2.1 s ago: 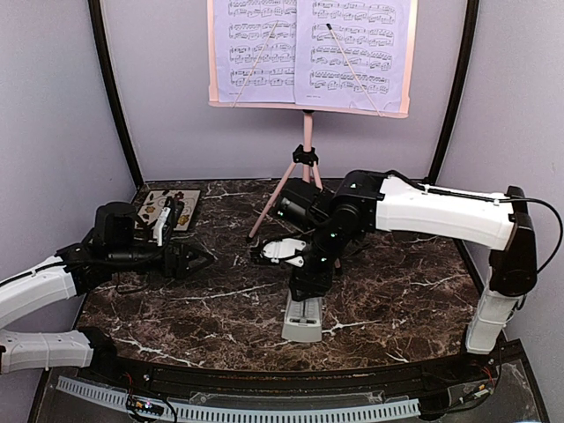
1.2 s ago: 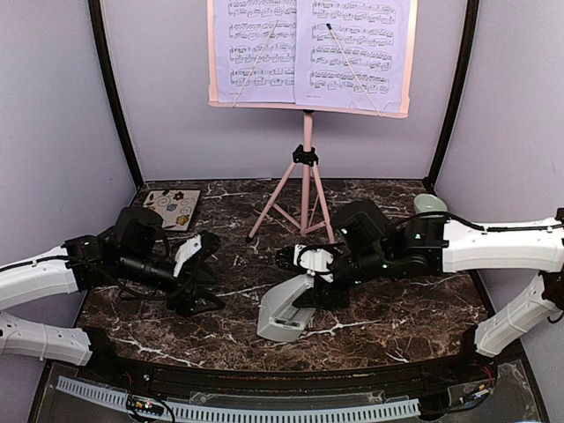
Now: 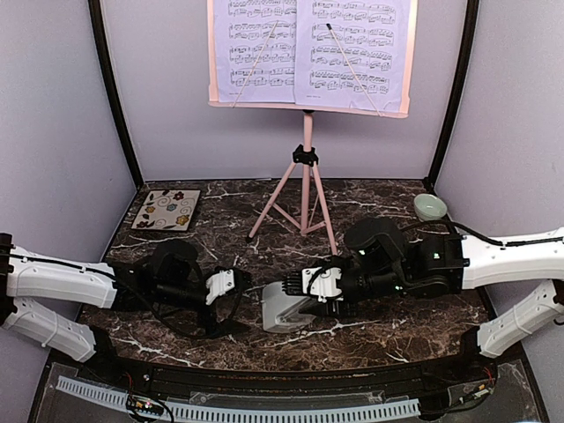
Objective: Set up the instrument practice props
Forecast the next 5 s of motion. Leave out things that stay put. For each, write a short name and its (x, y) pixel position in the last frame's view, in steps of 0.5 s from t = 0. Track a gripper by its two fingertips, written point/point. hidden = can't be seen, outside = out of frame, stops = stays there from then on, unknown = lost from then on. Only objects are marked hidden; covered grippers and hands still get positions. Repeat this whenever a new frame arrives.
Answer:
white metronome: (293, 307) (293, 307) (292, 307) (291, 308) (289, 308) (289, 308) (289, 308) (289, 308) (286, 308) (275, 304) (273, 309)
clear plastic metronome cover: (302, 308) (301, 307) (301, 307) (299, 308) (297, 308) (296, 308) (296, 308) (296, 308) (292, 307) (278, 299) (273, 302)
robot's left gripper: (245, 290)/(249, 328) (258, 300)/(262, 337) (261, 301)/(266, 337) (259, 301)/(265, 336) (261, 303)/(266, 338) (264, 301)/(269, 335) (264, 301)/(268, 333) (263, 302)/(268, 330) (262, 300)/(268, 331) (243, 286)/(253, 325) (236, 286)/(245, 322)
robot's right gripper: (301, 309)/(300, 282) (299, 308)/(299, 282) (297, 307)/(298, 281) (296, 309)/(297, 282) (294, 309)/(294, 282) (293, 309)/(294, 283) (292, 309)/(293, 283) (292, 310)/(293, 283) (291, 309)/(291, 282) (271, 299)/(272, 273) (252, 301)/(261, 260)

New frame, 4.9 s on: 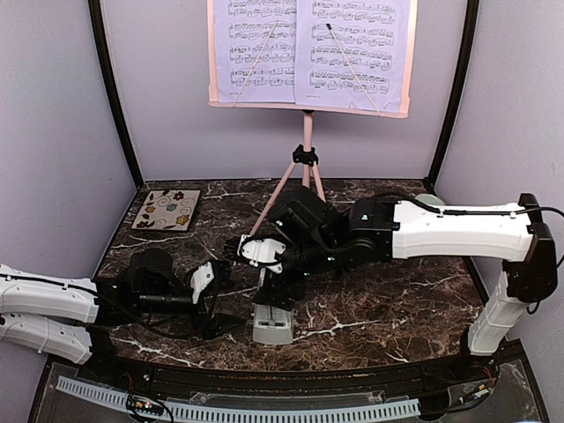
white metronome: (273, 309) (273, 309) (273, 309) (274, 309) (268, 299) (255, 278) (250, 273) stops
clear plastic metronome cover: (273, 302) (272, 302) (272, 302) (273, 302) (266, 291) (251, 271) (246, 265) (246, 266) (244, 263) stops
robot's left gripper: (235, 285)/(246, 321) (250, 278)/(257, 315) (269, 278)/(270, 312) (277, 279)/(277, 303) (270, 278)/(269, 302) (253, 239)/(253, 271) (248, 238)/(248, 270) (250, 236)/(247, 269) stops
robot's right gripper: (255, 303)/(262, 264) (271, 285)/(289, 246) (320, 289)/(340, 265) (319, 296)/(337, 278) (317, 297)/(331, 279) (299, 289)/(308, 275) (280, 289)/(286, 279) (273, 284)/(279, 276) (278, 285)/(283, 278) (278, 284)/(283, 275) (281, 277)/(282, 276)

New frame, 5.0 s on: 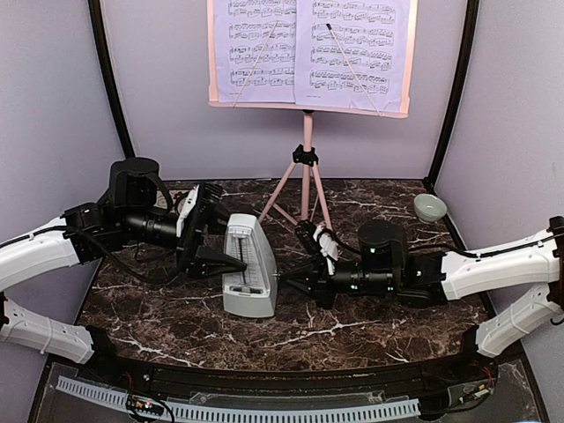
white metronome: (249, 269) (249, 270) (247, 272) (247, 271) (254, 276) (267, 282) (290, 285) (296, 288) (298, 290) (298, 290) (300, 284)
clear plastic metronome cover: (243, 262) (242, 263) (241, 266) (242, 267) (248, 277) (262, 282) (289, 279) (296, 283) (299, 285) (297, 283) (296, 276)
robot's left gripper: (251, 231)/(244, 266) (251, 232)/(244, 267) (250, 234)/(243, 269) (252, 231)/(244, 268) (256, 247)/(246, 289) (266, 246)/(262, 282) (294, 251)/(291, 280) (308, 260)/(303, 286) (305, 254)/(299, 288) (257, 275)/(267, 308) (263, 281)/(282, 307)
robot's right gripper: (281, 277)/(282, 275) (279, 275)/(279, 275) (277, 282)/(279, 279) (279, 275)/(279, 275) (284, 275)/(284, 275) (295, 287)/(299, 285) (323, 269)/(333, 262) (331, 272)/(348, 261) (324, 279)/(341, 265) (324, 277)/(343, 262) (326, 277)/(346, 263)

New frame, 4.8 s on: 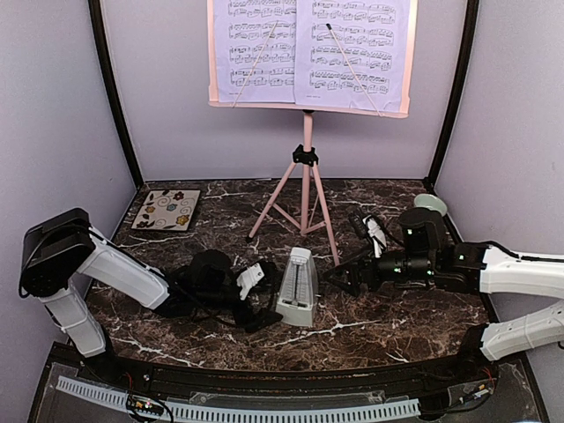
white metronome: (298, 290) (303, 276) stops
clear plastic metronome cover: (296, 283) (296, 267) stops
robot's left gripper: (267, 287)/(281, 316) (245, 250)/(269, 268) (263, 228)/(280, 253) (282, 244)/(302, 262) (288, 235)/(306, 251) (295, 237)/(307, 248) (293, 241)/(303, 252) (295, 241)/(305, 253) (296, 240)/(306, 252) (295, 240)/(305, 253) (291, 242)/(300, 256)
robot's right gripper: (325, 276)/(344, 261) (326, 277)/(345, 263) (312, 230)/(335, 228) (311, 234)/(333, 236) (309, 236)/(329, 239) (310, 237)/(329, 238) (309, 240)/(328, 239) (308, 243)/(325, 245) stops

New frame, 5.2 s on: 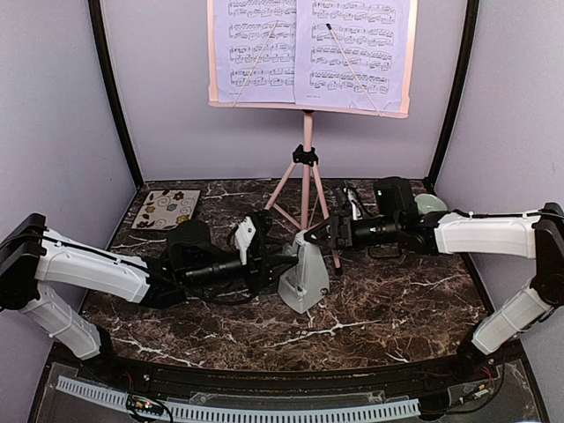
white metronome: (304, 276) (304, 277) (304, 277) (304, 277) (304, 277) (304, 277) (304, 277) (299, 273) (291, 271) stops
clear plastic metronome cover: (293, 269) (244, 250) (215, 257) (198, 262) stops
robot's left gripper: (287, 243)/(295, 257) (212, 197)/(225, 200) (200, 236)/(212, 237) (200, 240)/(217, 242) (217, 223)/(232, 228) (257, 239)/(266, 248) (275, 242)/(282, 247) (273, 267)/(279, 272) (266, 273)/(272, 278) (263, 271)/(269, 276) (262, 267)/(268, 272)
robot's right gripper: (308, 242)/(323, 245) (311, 241)/(331, 242) (314, 238)/(337, 239) (322, 229)/(346, 231) (321, 251)/(346, 254) (315, 252)/(341, 258) (330, 269)/(353, 275) (318, 283)/(340, 285) (309, 276)/(334, 273) (292, 259)/(321, 253) (289, 252)/(312, 249)

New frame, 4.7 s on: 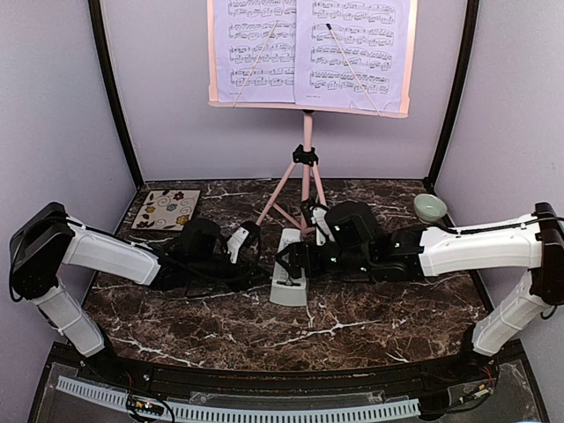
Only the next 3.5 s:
robot's left gripper: (263, 271)/(269, 275) (262, 266)/(268, 271) (262, 266)/(268, 271) (262, 266)/(268, 271) (262, 266)/(268, 271) (260, 264)/(266, 268) (252, 258)/(259, 262) (171, 211)/(182, 210)
robot's right gripper: (278, 257)/(305, 251) (293, 252)/(314, 249) (294, 257)/(320, 252) (293, 255)/(315, 252) (289, 259)/(317, 254) (278, 252)/(317, 249) (343, 262)/(380, 263) (398, 237)/(432, 246)

